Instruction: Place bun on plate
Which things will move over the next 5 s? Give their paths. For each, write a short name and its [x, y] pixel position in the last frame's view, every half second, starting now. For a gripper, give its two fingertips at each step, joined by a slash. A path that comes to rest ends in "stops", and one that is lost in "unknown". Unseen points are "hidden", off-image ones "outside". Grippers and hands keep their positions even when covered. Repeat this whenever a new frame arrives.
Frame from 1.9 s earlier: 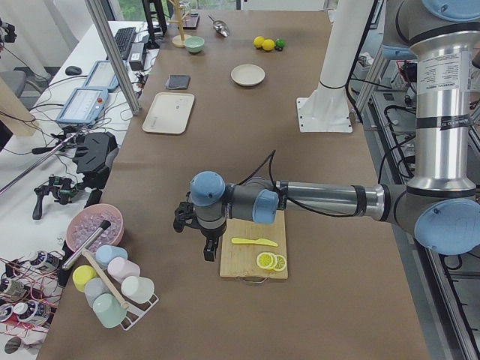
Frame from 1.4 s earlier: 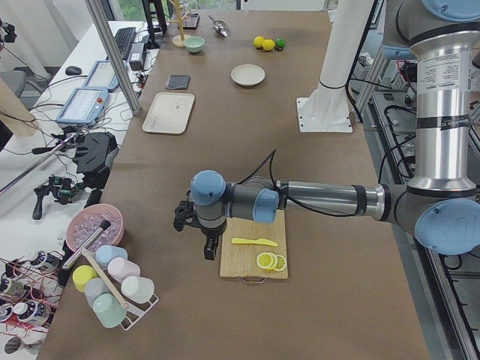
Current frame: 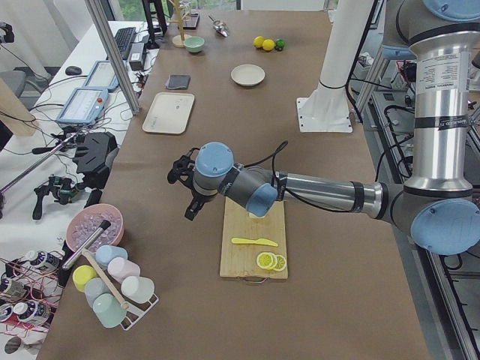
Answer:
round cream plate: [247, 75] [247, 75] [247, 75] [247, 75] [247, 78] [245, 85] [243, 92] [246, 106] [246, 117] stops
left gripper: [188, 219]/[192, 212] [193, 218]/[197, 211] [193, 218]/[197, 211] [193, 218]/[197, 211] [194, 218]/[197, 211] [194, 218]/[198, 211] [194, 218]/[198, 211] [195, 218]/[199, 211] [197, 219]/[200, 212] [210, 222]/[213, 215] [230, 225]/[232, 218]
right gripper: outside [235, 25]/[235, 22] [240, 42]/[241, 39] [246, 61]/[247, 58] [249, 73]/[249, 70] [248, 78]/[249, 76] [248, 84]/[248, 82] [251, 97]/[251, 95] [249, 103]/[251, 100] [242, 89]/[244, 85] [232, 65]/[234, 61]

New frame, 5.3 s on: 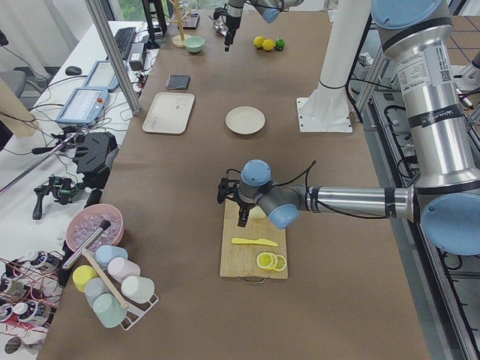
small pale bun: [257, 211] [257, 211] [257, 211] [256, 211] [249, 179] [241, 148] [240, 132] [244, 126] [248, 120] stops
left gripper: [241, 227]/[243, 220] [247, 224]/[248, 216] [252, 221]/[253, 213] [256, 218]/[258, 209] [248, 187]/[250, 177] [240, 155]/[242, 146] [239, 138]/[241, 130] [243, 131]/[244, 124] [246, 123]/[248, 118] [235, 129]/[236, 124] [215, 143]/[213, 138]

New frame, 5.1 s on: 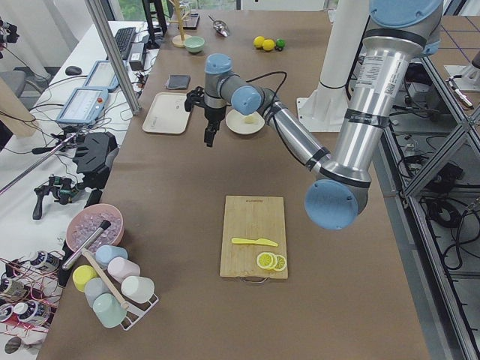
left gripper: [209, 147]/[207, 142] [212, 189]/[211, 184] [214, 231]/[216, 225] [216, 272]/[220, 266] [217, 277]/[220, 270] stops

